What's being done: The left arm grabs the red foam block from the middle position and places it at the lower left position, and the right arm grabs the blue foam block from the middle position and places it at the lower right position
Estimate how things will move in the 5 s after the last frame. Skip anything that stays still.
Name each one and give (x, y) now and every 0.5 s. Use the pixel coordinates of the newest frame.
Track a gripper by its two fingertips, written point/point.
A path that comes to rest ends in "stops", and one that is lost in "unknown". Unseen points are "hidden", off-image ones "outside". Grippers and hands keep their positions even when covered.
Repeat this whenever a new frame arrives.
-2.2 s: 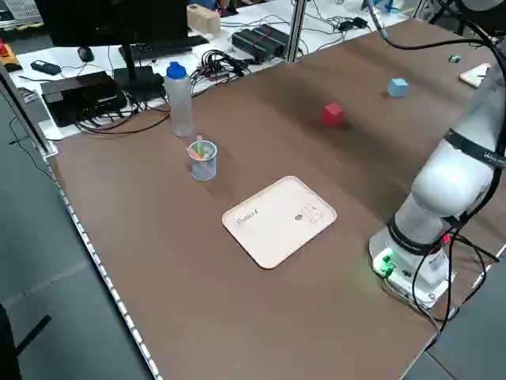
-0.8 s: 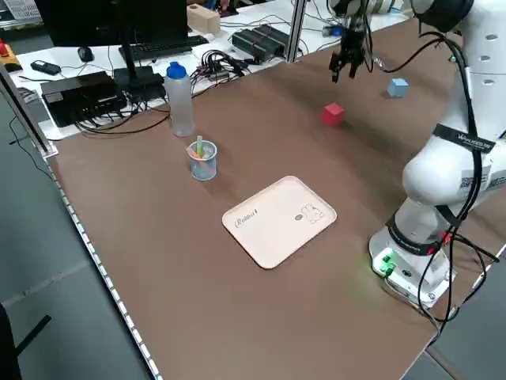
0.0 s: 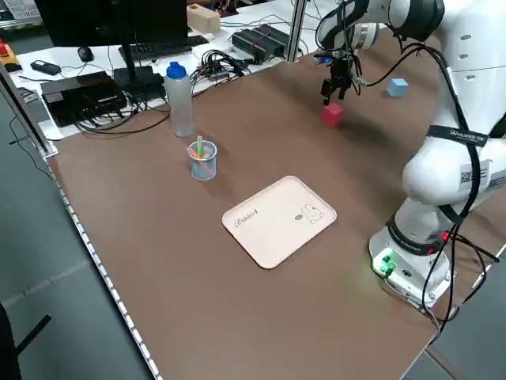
red foam block: (333, 114) (333, 115) (332, 115) (331, 114) (327, 104) (313, 111) (283, 144) (259, 175) (262, 198) (263, 213) (264, 215)
blue foam block: (398, 87) (398, 87) (398, 87) (398, 87) (397, 87) (399, 82) (403, 70) (407, 61) hidden hidden hidden
left gripper: (326, 105)/(342, 99) (326, 110)/(341, 103) (326, 114)/(340, 107) (326, 116)/(338, 108) (322, 109)/(334, 100) (307, 118)/(319, 108) (277, 152)/(289, 140) (252, 183)/(265, 171) (254, 206)/(268, 192) (254, 197)/(271, 184) (253, 141)/(273, 132)
right gripper: (393, 43)/(403, 53) (393, 54)/(404, 64) (392, 65)/(404, 74) (392, 75)/(404, 83) (392, 79)/(403, 87) (394, 77)/(404, 85) (399, 65)/(407, 73) (402, 55)/(410, 63) outside outside outside

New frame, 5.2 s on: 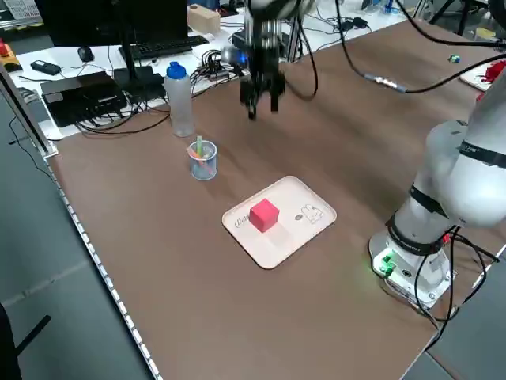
left gripper: (252, 119)/(274, 112) (266, 59)/(290, 53) (277, 12)/(303, 6) (276, 14)/(302, 8) (275, 16)/(301, 10) (275, 17)/(300, 11) (275, 18)/(300, 11) (274, 19)/(299, 11) (272, 19)/(297, 12) (271, 20)/(296, 12) (275, 20)/(300, 12)

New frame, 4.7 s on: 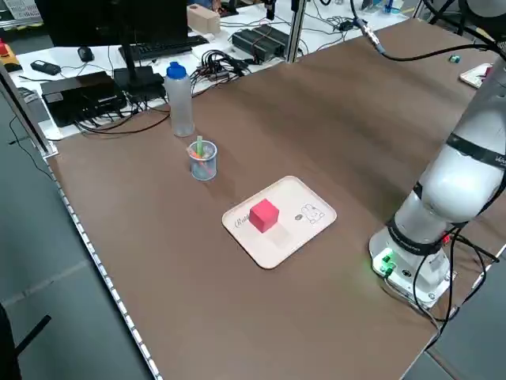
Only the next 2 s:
left gripper: (270, 20)/(295, 12) (279, 20)/(303, 12) stops

